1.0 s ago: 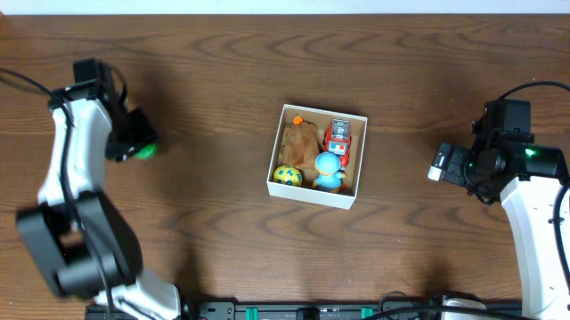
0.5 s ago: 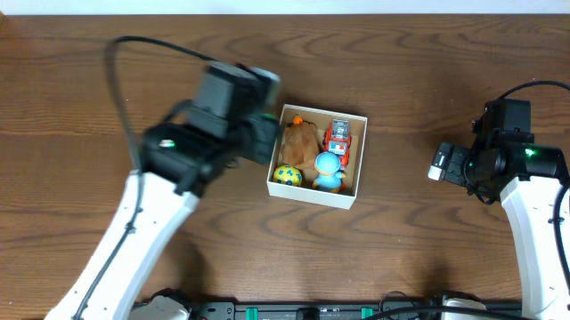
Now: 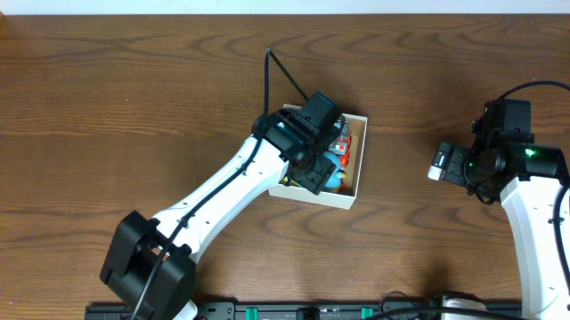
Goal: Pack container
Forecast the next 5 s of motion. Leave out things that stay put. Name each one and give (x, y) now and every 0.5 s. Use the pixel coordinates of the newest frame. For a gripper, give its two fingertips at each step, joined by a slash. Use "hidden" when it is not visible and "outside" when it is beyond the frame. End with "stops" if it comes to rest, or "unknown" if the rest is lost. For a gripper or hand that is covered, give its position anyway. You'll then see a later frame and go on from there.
robot's left gripper: (298, 162)/(322, 180) (287, 154)/(319, 177) (179, 121)/(221, 124) (152, 130)/(155, 129) (153, 130)/(157, 129) (153, 130)/(157, 129) (149, 130)/(160, 127) (127, 108)/(175, 99) (119, 112)/(170, 103) (106, 180)/(164, 171) (110, 229)/(168, 220)
robot's right gripper: (434, 167)/(481, 183) (434, 167)/(479, 182) (444, 173)/(444, 173) (393, 155)/(393, 155) (359, 125)/(359, 125) (350, 110)/(351, 110) (364, 106)/(373, 107) (433, 90)/(479, 95) (450, 98)/(504, 99) (470, 150)/(536, 155) (464, 252)/(532, 257)

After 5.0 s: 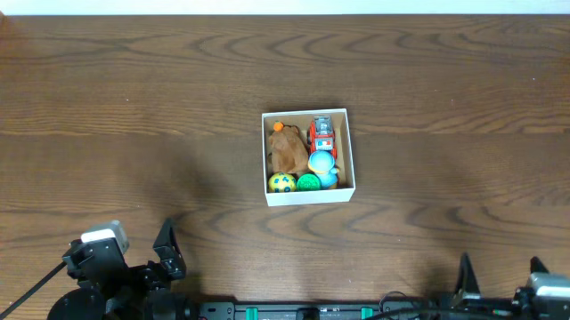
robot's left gripper: (110, 229)/(168, 220) (111, 229)/(168, 220) (111, 229)/(168, 220) (111, 229)/(168, 220) (111, 229)/(169, 220) (111, 229)/(169, 220) (111, 229)/(169, 220) (111, 229)/(169, 220) (115, 228)/(171, 218) (132, 206)/(181, 197) (147, 199)/(192, 192)
robot's right gripper: (464, 252)/(532, 257) (460, 257)/(526, 260) (460, 257)/(526, 261) (450, 219)/(513, 217) (421, 174)/(475, 166) (403, 182)/(451, 175) stops

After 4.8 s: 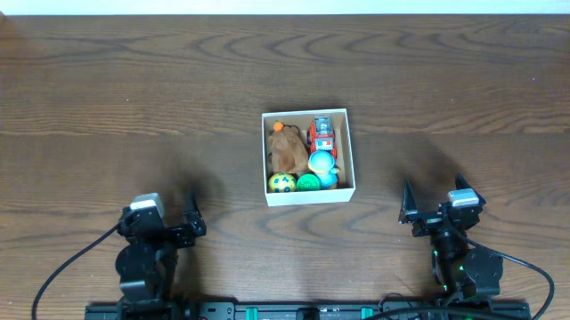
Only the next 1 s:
robot's left gripper: (145, 199)/(191, 192) (138, 185)/(185, 178) (141, 184)/(186, 177)

